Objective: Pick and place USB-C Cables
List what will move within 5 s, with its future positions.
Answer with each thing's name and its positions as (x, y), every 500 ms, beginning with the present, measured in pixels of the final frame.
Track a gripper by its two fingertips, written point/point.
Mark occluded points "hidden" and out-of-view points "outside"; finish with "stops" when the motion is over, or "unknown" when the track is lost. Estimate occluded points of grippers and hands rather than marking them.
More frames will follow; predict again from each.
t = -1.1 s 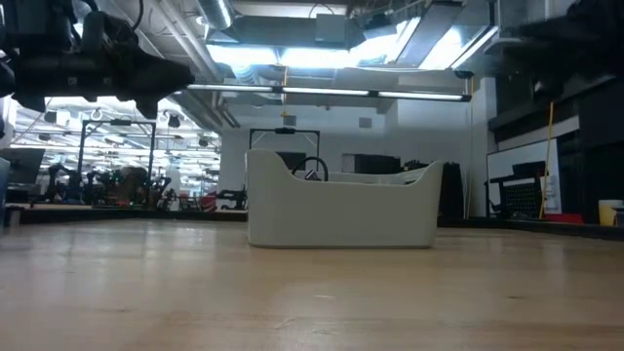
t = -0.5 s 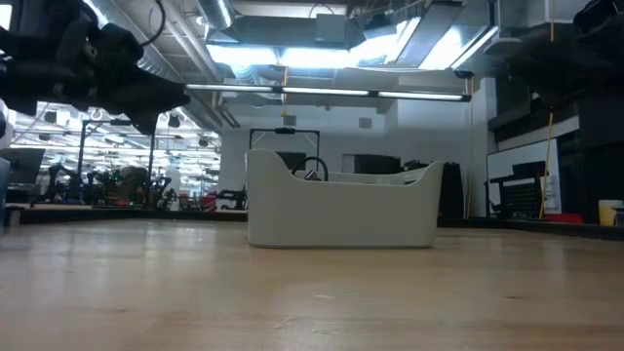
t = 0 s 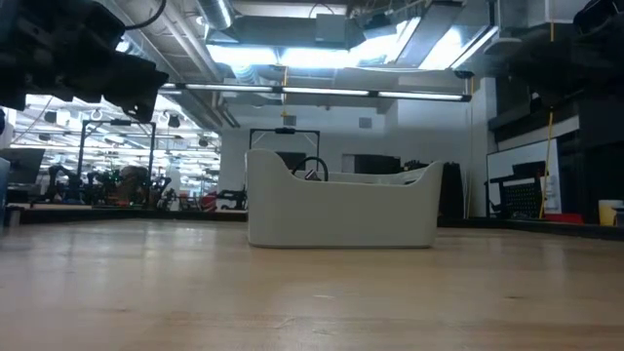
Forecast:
robot's left gripper: (167, 78)/(157, 70) (166, 93)/(157, 84) (168, 86)/(160, 77) (151, 86)/(142, 77) stops
robot's right gripper: (531, 51)/(511, 66) (531, 52)/(511, 67) (531, 51)/(511, 66) (531, 51)/(511, 66) (527, 68)/(508, 81) (512, 78)/(498, 89) stops

